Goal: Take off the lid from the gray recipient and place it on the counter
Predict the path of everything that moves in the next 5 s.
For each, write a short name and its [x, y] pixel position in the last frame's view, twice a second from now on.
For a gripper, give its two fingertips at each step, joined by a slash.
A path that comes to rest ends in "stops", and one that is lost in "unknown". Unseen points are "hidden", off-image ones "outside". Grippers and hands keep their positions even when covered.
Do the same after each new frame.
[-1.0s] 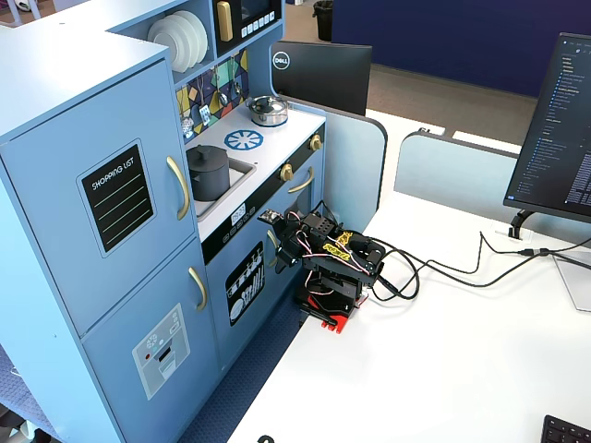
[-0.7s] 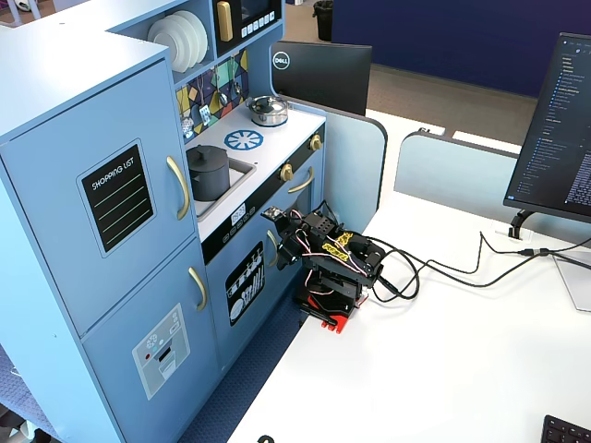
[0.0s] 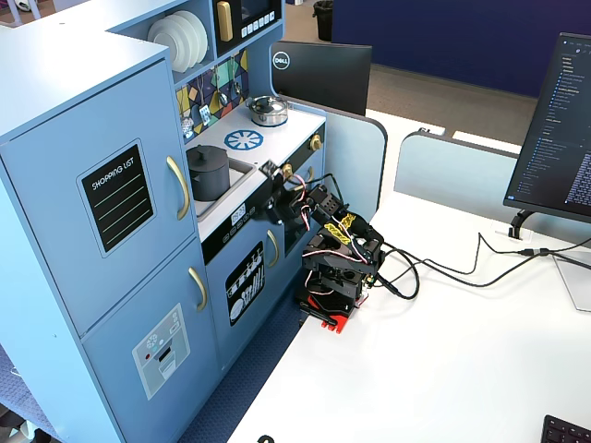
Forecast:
gray pot lid: [207, 158] [207, 158] [207, 158] [207, 158] [207, 158] [211, 154] [230, 134] [246, 127] [259, 141] [263, 152] [261, 153]
black robot gripper: [250, 218]/[252, 215] [226, 172]/[235, 165] [211, 163]/[224, 154] [203, 162]/[216, 153] [196, 161]/[208, 152] [201, 153]/[206, 148] [223, 135]/[226, 129] [240, 129]/[243, 122] [252, 140]/[255, 134] [257, 150]/[261, 147] [250, 147]/[267, 143]

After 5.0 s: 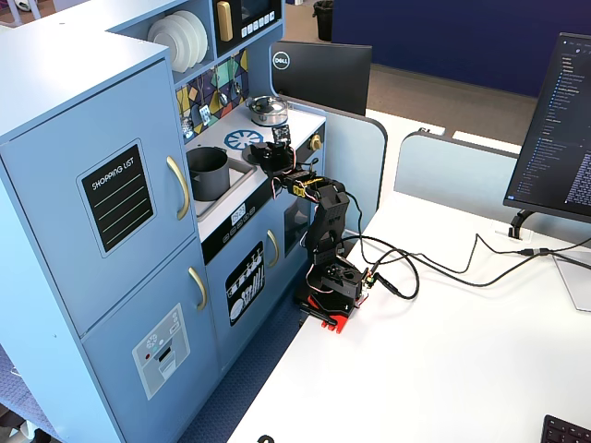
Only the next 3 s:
black robot gripper: [250, 147]/[267, 143] [248, 139]/[272, 135] [253, 172]/[260, 168] [263, 214]/[266, 211] [272, 257]/[272, 253] [276, 274]/[274, 270] [276, 274]/[274, 270]

